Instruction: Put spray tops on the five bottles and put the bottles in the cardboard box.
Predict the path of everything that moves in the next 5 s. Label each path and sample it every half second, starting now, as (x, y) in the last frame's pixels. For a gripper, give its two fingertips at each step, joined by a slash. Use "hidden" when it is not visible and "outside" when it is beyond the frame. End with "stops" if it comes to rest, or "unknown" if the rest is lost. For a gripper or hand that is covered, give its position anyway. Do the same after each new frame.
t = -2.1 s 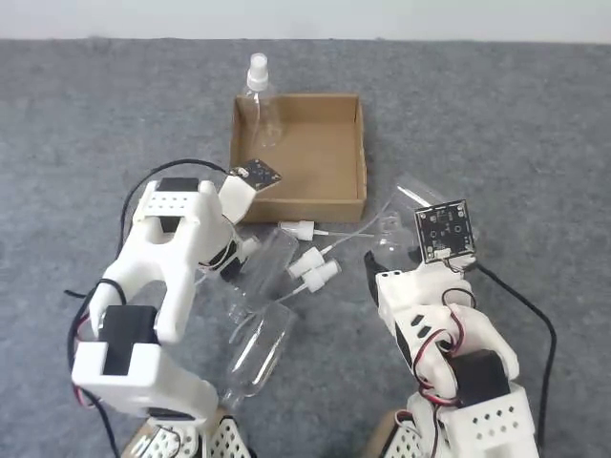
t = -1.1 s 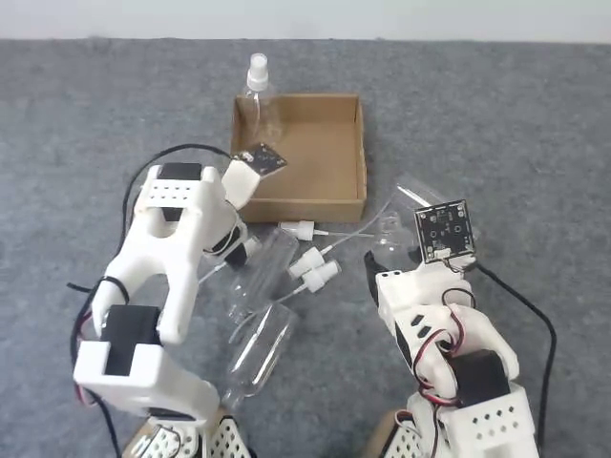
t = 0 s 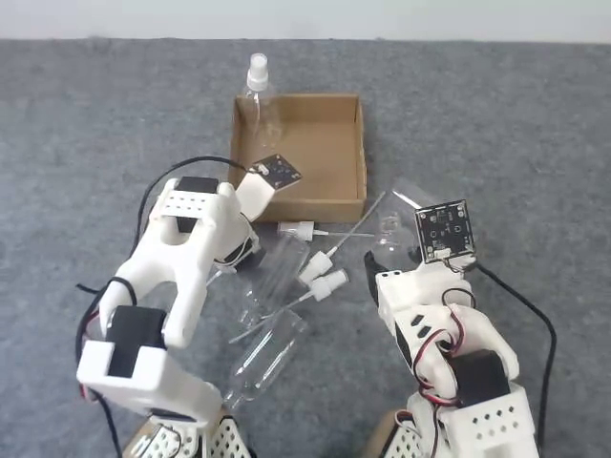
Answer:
white spray top: (245, 257) (245, 255) (246, 258) (237, 262) (227, 238) (219, 181) (203, 144) (205, 127) (215, 146) (232, 157) (244, 160)
clear plastic bottle: (394, 256) (394, 256) (394, 256) (394, 255) (394, 254) (394, 252) (401, 250) (385, 249) (355, 254) (345, 253) (337, 254)
left gripper: (238, 252)/(250, 269) (240, 252)/(251, 271) (242, 255)/(251, 273) (233, 260)/(244, 278) (221, 231)/(240, 246) (209, 179)/(232, 183) (183, 136)/(219, 133) (185, 119)/(220, 114) (193, 138)/(229, 133) (210, 147)/(247, 145) (223, 151)/(262, 150)
right gripper: (368, 252)/(413, 248) (368, 252)/(413, 248) (368, 252)/(413, 248) (368, 251)/(414, 248) (368, 249)/(414, 245) (368, 245)/(415, 241) (370, 237)/(424, 232) (351, 238)/(403, 230) (323, 248)/(372, 234) (314, 243)/(362, 229) (305, 249)/(349, 227)

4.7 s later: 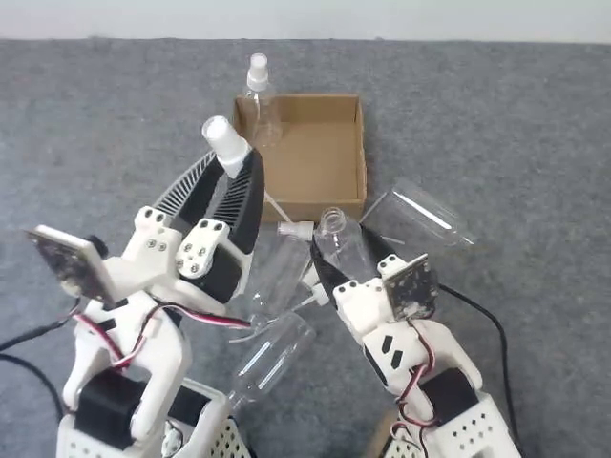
white spray top: (240, 160) (247, 160) (266, 167) (285, 181) (273, 177) (242, 161) (244, 156) (286, 178) (317, 199) (324, 205) (325, 213)
clear plastic bottle: (345, 251) (331, 257) (331, 257) (331, 257) (331, 257) (331, 257) (331, 257) (332, 257) (342, 253) stops
left gripper: (218, 150)/(256, 148) (226, 152)/(265, 151) (247, 156)/(284, 156) (266, 169)/(301, 170) (253, 165)/(290, 165) (220, 150)/(258, 148) (222, 145)/(260, 143) (266, 168)/(302, 167) (299, 187)/(331, 193) (307, 191)/(340, 200) (311, 191)/(343, 202)
right gripper: (312, 239)/(361, 225) (300, 256)/(341, 228) (300, 256)/(341, 228) (300, 256)/(341, 228) (299, 255)/(341, 227) (299, 253)/(341, 226) (298, 254)/(339, 226) (299, 256)/(340, 227) (309, 254)/(352, 222) stops

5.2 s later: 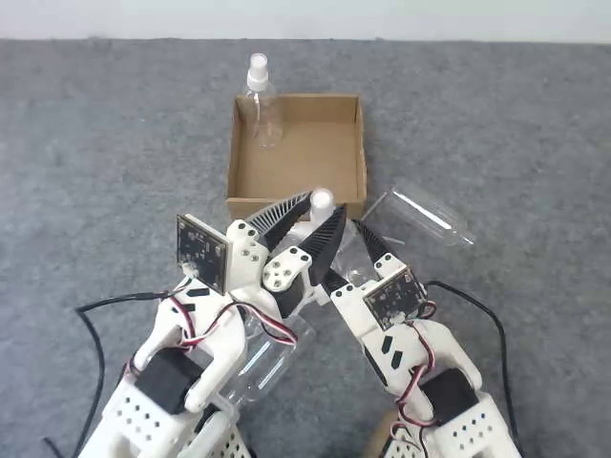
white spray top: (326, 218) (326, 218) (327, 219) (327, 219) (331, 218) (339, 217) (330, 221) (329, 221) (341, 228) (352, 235) (355, 240)
clear plastic bottle: (346, 252) (345, 252) (345, 252) (345, 252) (351, 249) (361, 243) (347, 249) (347, 249) (352, 249) stops
left gripper: (313, 191)/(346, 203) (297, 187)/(320, 194) (288, 183)/(305, 187) (289, 180)/(305, 184) (292, 183)/(307, 187) (297, 190)/(311, 195) (294, 188)/(308, 193) (281, 178)/(294, 182) (301, 193)/(313, 198) (321, 208)/(332, 215) (317, 206)/(328, 212)
right gripper: (313, 254)/(352, 219) (312, 248)/(354, 219) (311, 245)/(355, 219) (311, 245)/(355, 219) (317, 242)/(361, 218) (327, 238)/(371, 215) (314, 242)/(358, 218) (313, 242)/(357, 218) (320, 243)/(361, 216) (327, 244)/(366, 215) (326, 239)/(365, 215)

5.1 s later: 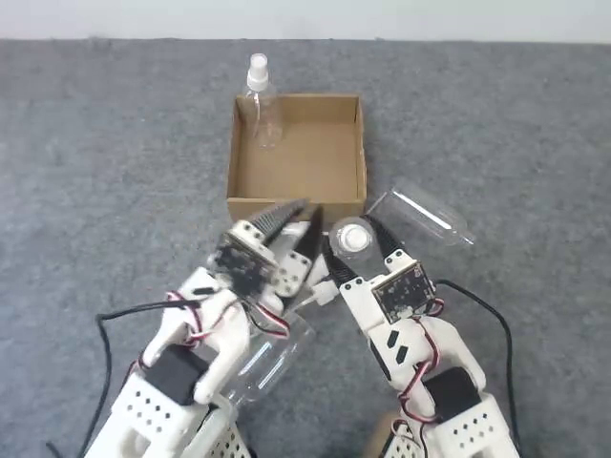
white spray top: (353, 240) (364, 238) (364, 240) (372, 234) (384, 231) (375, 214) (329, 169) (293, 128) (275, 103) (259, 101) (248, 109)
clear plastic bottle: (353, 245) (364, 243) (365, 249) (371, 238) (380, 227) (371, 207) (331, 175) (299, 146) (279, 128) (264, 128) (254, 137)
left gripper: (308, 200)/(321, 205) (200, 178)/(215, 177) (148, 227)/(161, 227) (144, 229)/(157, 229) (142, 232)/(155, 232) (144, 235)/(156, 235) stops
right gripper: (324, 236)/(364, 215) (337, 234)/(376, 214) (337, 239)/(377, 220) (343, 230)/(384, 209) (350, 220)/(393, 195) (340, 200)/(386, 173) (303, 169)/(348, 141) (272, 140)/(316, 115) (253, 120)/(296, 102) (241, 121)/(282, 104) (227, 127)/(279, 109)

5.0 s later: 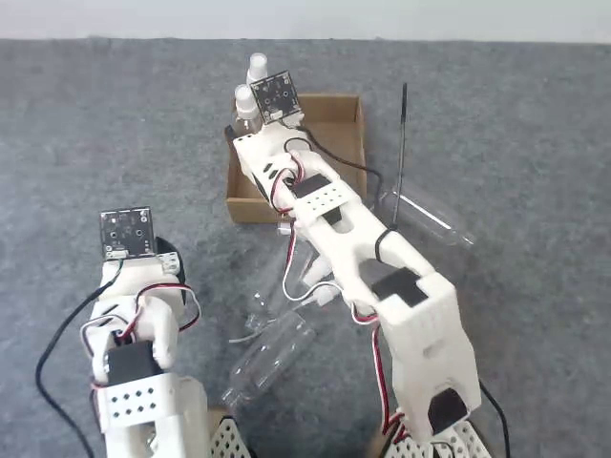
right gripper: (227, 127)/(279, 109) (227, 130)/(279, 112) (228, 131)/(277, 114) (232, 144)/(279, 125) (235, 155)/(281, 135) (238, 160)/(284, 139) (245, 160)/(291, 139) (258, 162)/(305, 141) (276, 183)/(323, 160) (295, 219)/(340, 190) (338, 232)/(379, 197)

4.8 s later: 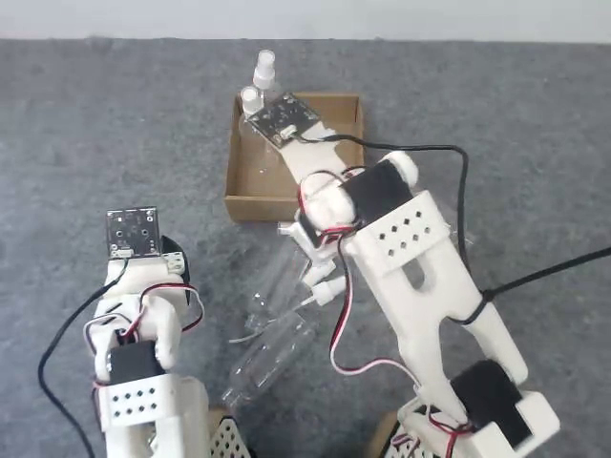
clear plastic bottle: (429, 212) hidden (429, 212) (429, 212) (432, 213) (443, 221) (451, 231) (450, 238) (449, 246) (442, 252) (434, 259)
right gripper: (307, 242)/(349, 206) (375, 222)/(415, 188) (401, 224)/(440, 189) (409, 222)/(445, 193) (412, 229)/(447, 200) (418, 232)/(458, 208) (423, 235)/(469, 216) (425, 239)/(471, 230) (426, 242)/(473, 243) (425, 247)/(463, 261) (423, 251)/(450, 280)

